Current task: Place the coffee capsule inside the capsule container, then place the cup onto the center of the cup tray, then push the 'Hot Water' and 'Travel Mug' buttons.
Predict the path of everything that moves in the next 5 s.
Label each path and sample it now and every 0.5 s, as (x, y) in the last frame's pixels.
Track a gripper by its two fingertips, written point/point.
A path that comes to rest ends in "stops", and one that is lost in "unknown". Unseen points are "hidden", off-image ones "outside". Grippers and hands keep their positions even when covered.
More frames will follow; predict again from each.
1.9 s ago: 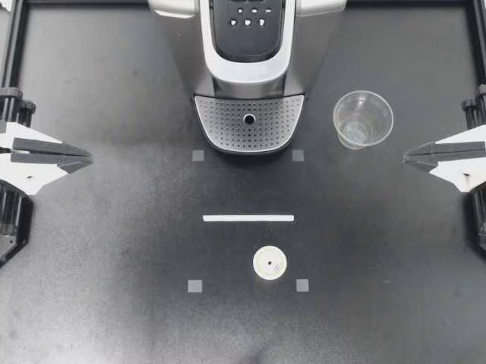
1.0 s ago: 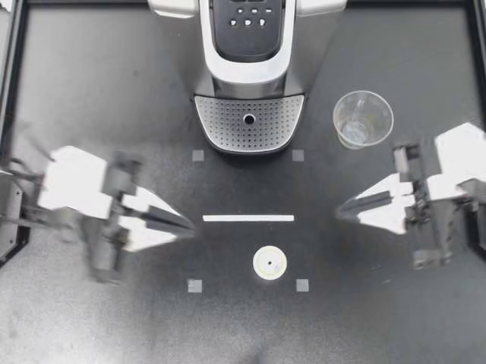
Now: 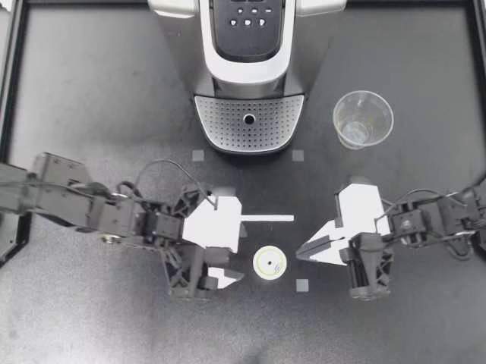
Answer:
white coffee capsule: (270, 262) (270, 262) (270, 262) (270, 262) (269, 262) (263, 259) (246, 253) (233, 249) stops
coffee machine lid with silver handle: (248, 40) (248, 40) (248, 40) (248, 40) (248, 40) (248, 40) (248, 40) (248, 40) (248, 39) (248, 33) (248, 24)
robot's left gripper: (248, 230)/(243, 284) (260, 235)/(253, 287) (267, 238)/(262, 290) (277, 240)/(271, 292) (280, 242)/(275, 291) (279, 249)/(275, 283) (252, 238)/(248, 275) (240, 234)/(235, 271) stops
robot's right gripper: (302, 253)/(302, 251) (298, 256)/(297, 254) (292, 262)/(292, 260) (291, 263)/(291, 261) (289, 263)/(289, 261) (288, 263)/(287, 261) (272, 203)/(272, 200) (270, 110)/(271, 108) (267, 77)/(268, 75) (269, 54)/(270, 53) (273, 2)/outside

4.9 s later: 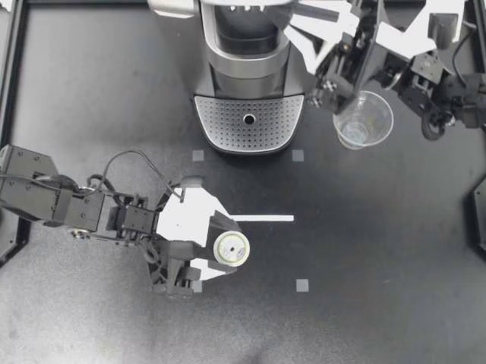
white coffee capsule: (232, 249) (234, 248) (237, 248) (244, 197) (248, 106) (247, 80) (244, 71) (247, 71) (248, 68) stops
coffee machine lid with silver handle: (248, 26) (248, 19) (248, 13) stops
robot's left gripper: (240, 234)/(235, 271) (242, 234)/(237, 271) (244, 233)/(239, 270) (256, 202)/(247, 247) (252, 74)/(248, 123) (253, 63)/(252, 107) (248, 51)/(248, 95) (253, 53)/(253, 97) (251, 41)/(254, 107) (211, 81)/(222, 152) (165, 127)/(164, 196)
robot's right gripper: (274, 7)/(275, 5) outside outside outside outside outside outside outside outside outside outside

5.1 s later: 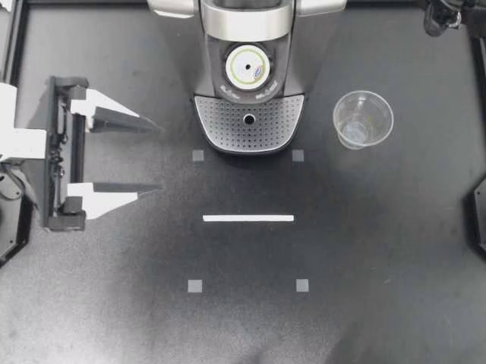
clear plastic cup: (363, 120) (363, 120) (363, 120) (363, 120) (363, 120) (363, 120) (363, 120) (363, 120) (364, 120) (343, 123) (311, 120)
coffee machine lid with silver handle: (248, 12) (247, 22) (247, 30) (247, 37) stops
robot's left gripper: (160, 125)/(158, 195) (158, 122)/(157, 191) (157, 123)/(156, 192) (157, 124)/(156, 192) (158, 129)/(156, 196) (163, 135)/(162, 201) stops
robot's right gripper: outside outside outside (275, 20)/(275, 19) (387, 71)/(387, 70) (411, 112)/(413, 112) (393, 115)/(409, 116) (387, 118)/(405, 119) (388, 118)/(401, 119) (388, 119)/(389, 119) (341, 113)/(342, 113)

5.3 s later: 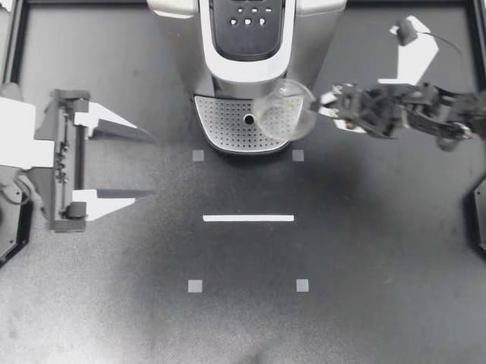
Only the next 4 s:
clear plastic cup: (286, 110) (260, 108) (255, 107) (255, 106) (267, 109) (276, 111) stops
robot's left gripper: (155, 135)/(154, 200) (150, 134)/(148, 199) (146, 134)/(144, 199) (145, 134)/(144, 199) (142, 134)/(141, 199) (141, 137)/(141, 200) (142, 141)/(141, 201) (144, 146)/(142, 191) (145, 142)/(141, 186)
robot's right gripper: (318, 104)/(319, 104) (290, 102)/(290, 102) (286, 101)/(287, 101) (278, 99)/(290, 102) (275, 97)/(292, 101) (313, 114)/(329, 113) (318, 135)/(328, 116) (329, 153)/(328, 131) (334, 152)/(333, 134)

